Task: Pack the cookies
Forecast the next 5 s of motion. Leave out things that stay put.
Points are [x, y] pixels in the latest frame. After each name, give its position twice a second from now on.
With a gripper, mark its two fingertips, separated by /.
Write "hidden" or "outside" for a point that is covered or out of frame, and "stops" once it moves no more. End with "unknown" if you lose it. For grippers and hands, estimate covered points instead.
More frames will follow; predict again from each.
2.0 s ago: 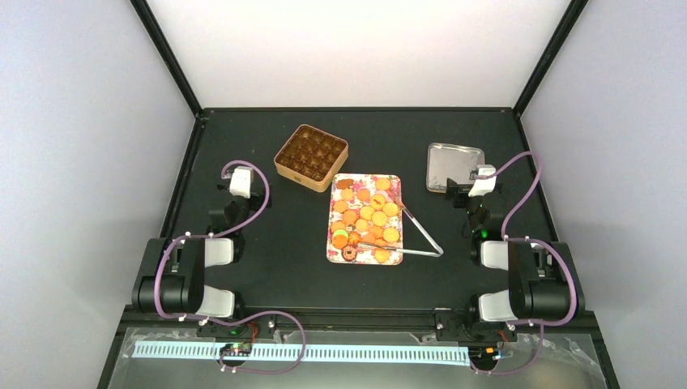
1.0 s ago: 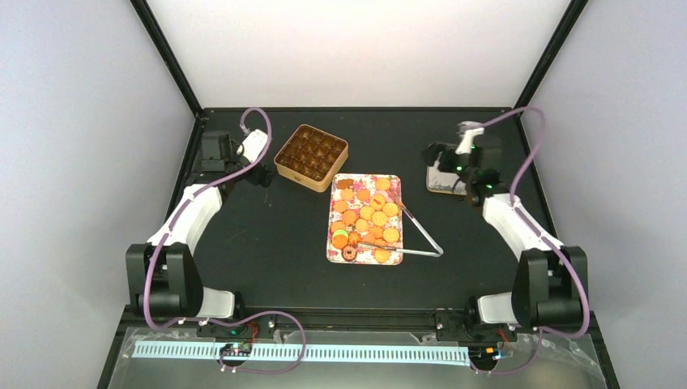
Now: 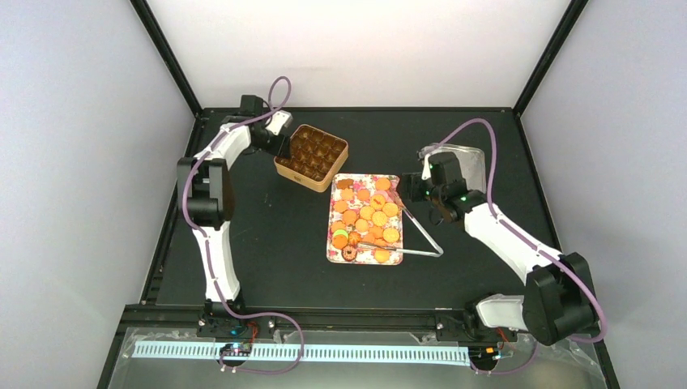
gold cookie tin with compartments: [311, 157] [307, 166] [301, 177] [297, 196] [296, 211] [297, 214] stops
metal tongs: [407, 235] [407, 235] [407, 235] [407, 235] [406, 235] [403, 235] [400, 235] [395, 234] [389, 230] [381, 224] [370, 208]
left gripper: [283, 160]/[291, 154] [277, 174]/[285, 170] [269, 190]/[277, 188] [264, 211]/[273, 210] [264, 227]/[272, 225] [267, 233]/[277, 230] [271, 240]/[282, 235] [291, 247]/[305, 233] [316, 248]/[335, 216] [338, 251]/[360, 205] [353, 239]/[366, 211]
right gripper: [403, 199]/[401, 177] [405, 209]/[404, 186] [407, 218]/[406, 195] [408, 222]/[406, 200] [409, 225]/[407, 205] [407, 225]/[407, 208] [405, 225]/[408, 212] [400, 223]/[404, 213] [391, 220]/[397, 212] [381, 215]/[388, 209] [368, 204]/[374, 195]

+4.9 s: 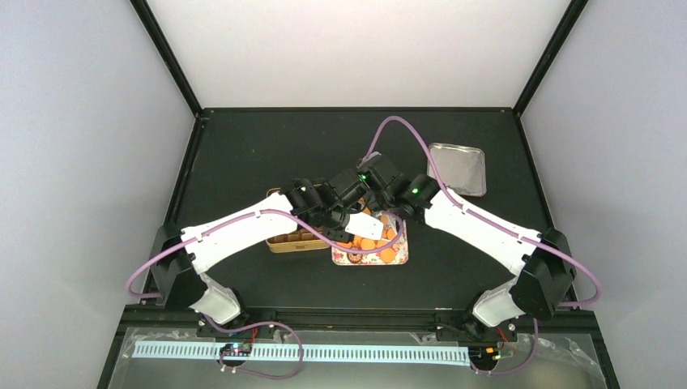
metal tongs: [370, 208] [368, 205] [352, 173] [355, 174] [356, 172] [355, 167] [355, 167] [355, 167] [354, 168] [351, 172] [348, 177]
left gripper: [353, 239]/[366, 211] [353, 242]/[366, 212] [326, 211]/[329, 204] [339, 207]/[339, 201] [345, 204]/[344, 198] [347, 200]/[346, 193] [347, 200]/[345, 193] [346, 200]/[344, 194] [345, 201]/[343, 194] [342, 205]/[341, 198] [339, 209]/[339, 202]
right gripper: [368, 204]/[375, 196] [366, 201]/[373, 192] [384, 181]/[385, 166] [381, 198]/[397, 167] [374, 183]/[393, 157] [366, 178]/[394, 150] [372, 173]/[396, 145] [365, 168]/[386, 141] [357, 163]/[377, 139] [351, 168]/[368, 146] [346, 173]/[359, 154]

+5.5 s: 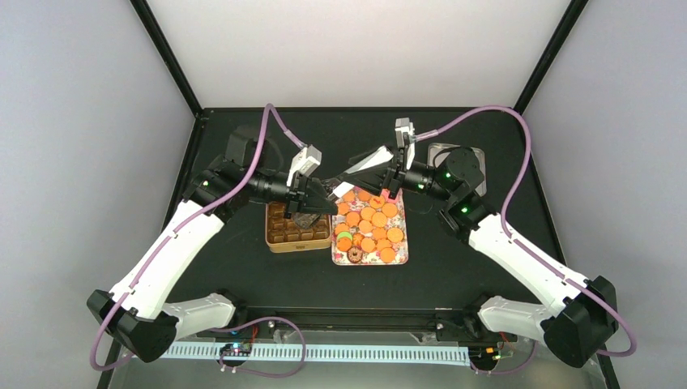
metal tongs: [346, 182] [354, 189] [362, 197] [349, 200] [337, 204] [340, 206] [342, 208] [346, 211] [350, 213] [351, 215] [353, 218]
left gripper: [336, 213]/[337, 205] [311, 206]/[316, 199] [286, 200]/[295, 193] [299, 189]/[307, 181] [311, 179]/[318, 170] [317, 188]/[324, 181] [323, 197]/[329, 191] [330, 201]/[336, 194] [337, 204]/[343, 198] stops
right gripper: [340, 177]/[351, 161] [346, 181]/[357, 168] [351, 184]/[363, 175] [337, 191]/[348, 183] [324, 198]/[334, 191] [328, 201]/[338, 195] [333, 205]/[342, 199] [336, 209]/[347, 203] [340, 214]/[352, 208] [346, 215]/[358, 210] [352, 216]/[363, 213]

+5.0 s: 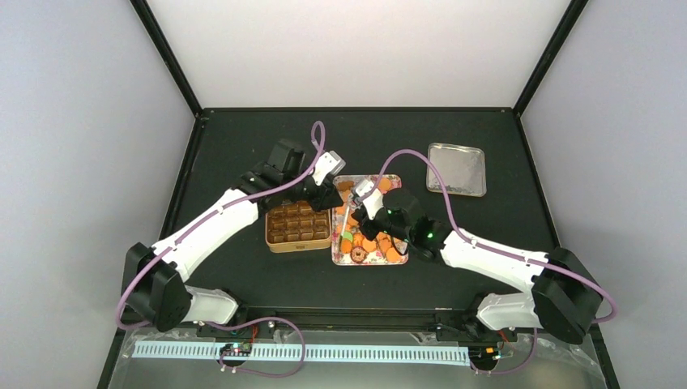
metal tongs: [353, 218] [352, 218] [350, 207] [347, 202] [338, 193] [337, 191] [337, 194] stops
left gripper: [336, 207]/[342, 201] [329, 207]/[335, 200] [326, 228]/[329, 205] [329, 245]/[332, 234] [332, 240]/[336, 233] [332, 237]/[336, 231] [331, 239]/[336, 233] [330, 241]/[334, 234] [328, 240]/[332, 234] [324, 238]/[329, 232] [322, 238]/[327, 233]
right gripper: [352, 216]/[364, 213] [351, 203]/[363, 202] [352, 191]/[360, 185] [352, 190]/[346, 176] [345, 195]/[358, 162] [348, 203]/[355, 162] [344, 203]/[352, 161] [340, 200]/[346, 159] [335, 206]/[340, 171] [334, 201]/[338, 176] [333, 202]/[337, 180]

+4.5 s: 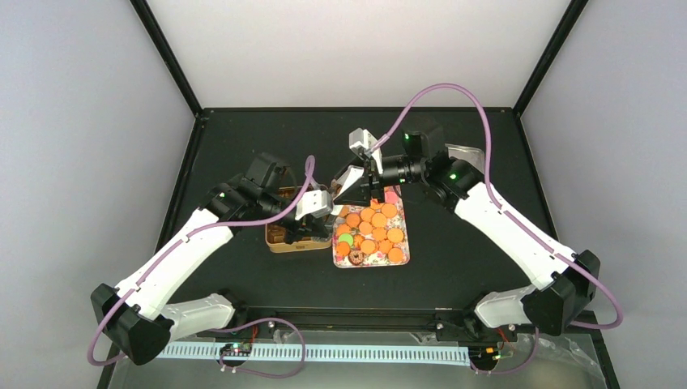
left gripper: [324, 237]/[328, 232] [322, 238]/[327, 233] [323, 236]/[328, 230] [320, 226]/[328, 218] [315, 211]/[326, 201] [309, 197]/[323, 183] [310, 197]/[324, 183] [304, 196]/[318, 182] [278, 195]/[291, 179] [266, 200]/[275, 187] [260, 203]/[269, 192]
right gripper: [334, 201]/[338, 176] [333, 203]/[337, 180] [333, 205]/[340, 187] [332, 206]/[340, 190] [330, 205]/[338, 192] [328, 204]/[336, 193] [321, 201]/[331, 191] [325, 196]/[336, 187] [340, 192]/[351, 186] [341, 198]/[352, 192] [343, 202]/[354, 195]

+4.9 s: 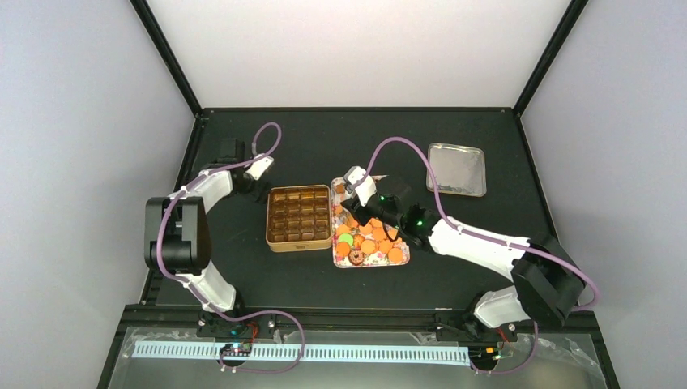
metal tongs: [349, 198] [350, 194] [352, 191] [317, 165] [284, 164] [284, 167] [291, 171] [337, 184] [358, 198] stops
round orange cookie: hidden hidden [354, 205] [320, 185] [289, 189] [291, 193] stops
left gripper: [261, 201]/[269, 190] [258, 211]/[267, 199] [255, 221]/[264, 208] [248, 230]/[258, 217] [246, 238]/[257, 226] stops
right gripper: [342, 203]/[354, 197] [344, 196]/[356, 190] [345, 190]/[357, 184] [308, 163]/[320, 158] [275, 163]/[288, 157] [274, 165]/[287, 160] [284, 168]/[296, 163] [331, 182]/[344, 176] [351, 196]/[364, 190] stops

